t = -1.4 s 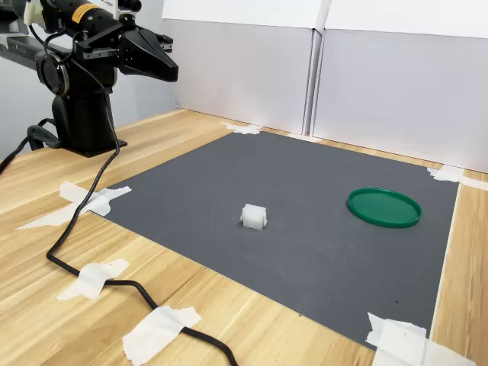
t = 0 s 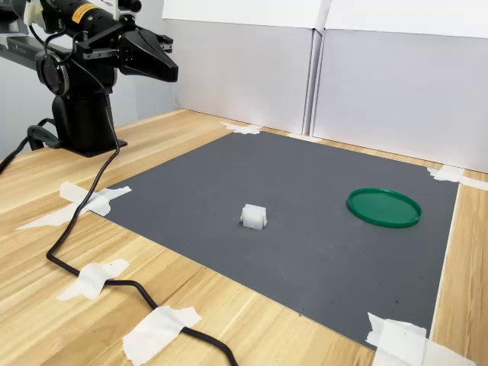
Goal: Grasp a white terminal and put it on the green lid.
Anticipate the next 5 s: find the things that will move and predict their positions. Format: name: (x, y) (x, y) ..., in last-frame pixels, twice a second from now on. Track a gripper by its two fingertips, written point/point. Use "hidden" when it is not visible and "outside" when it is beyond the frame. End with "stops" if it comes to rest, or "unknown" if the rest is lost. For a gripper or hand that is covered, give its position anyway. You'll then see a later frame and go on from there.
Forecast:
black robot gripper: (174, 75)/(177, 72) (176, 64)/(179, 61) (179, 53)/(182, 50) (181, 33)/(185, 30) (164, 57)/(173, 55) (188, 93)/(207, 86) (225, 145)/(246, 126) (255, 188)/(272, 159) (256, 210)/(271, 180) (252, 182)/(269, 155) (234, 194)/(255, 166)

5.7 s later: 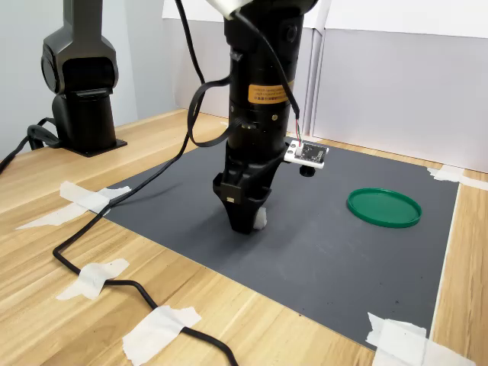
white terminal: (254, 217) (254, 217) (336, 174) (381, 163) (354, 200) (334, 206) hidden hidden (336, 202) (372, 169) hidden
black robot gripper: (242, 232)/(259, 202) (247, 230)/(256, 214) (330, 186)/(336, 174) (376, 174)/(380, 164) (373, 182)/(378, 165) (336, 179)/(344, 157) (332, 197)/(340, 174) (331, 216)/(339, 193) (333, 212)/(337, 202) (376, 178)/(380, 169) (403, 175)/(404, 166)

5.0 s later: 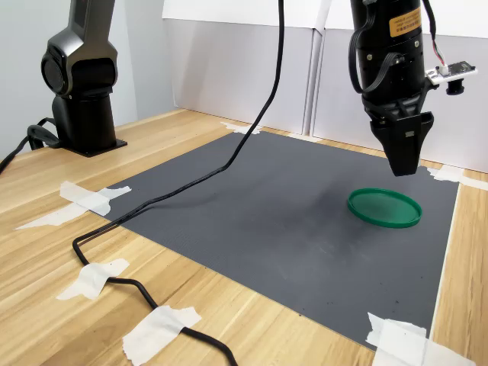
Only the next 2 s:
black robot gripper: (405, 175)/(406, 165) (342, 124)/(344, 115) (280, 73)/(282, 65) (219, 42)/(222, 36) (176, 82)/(181, 77)

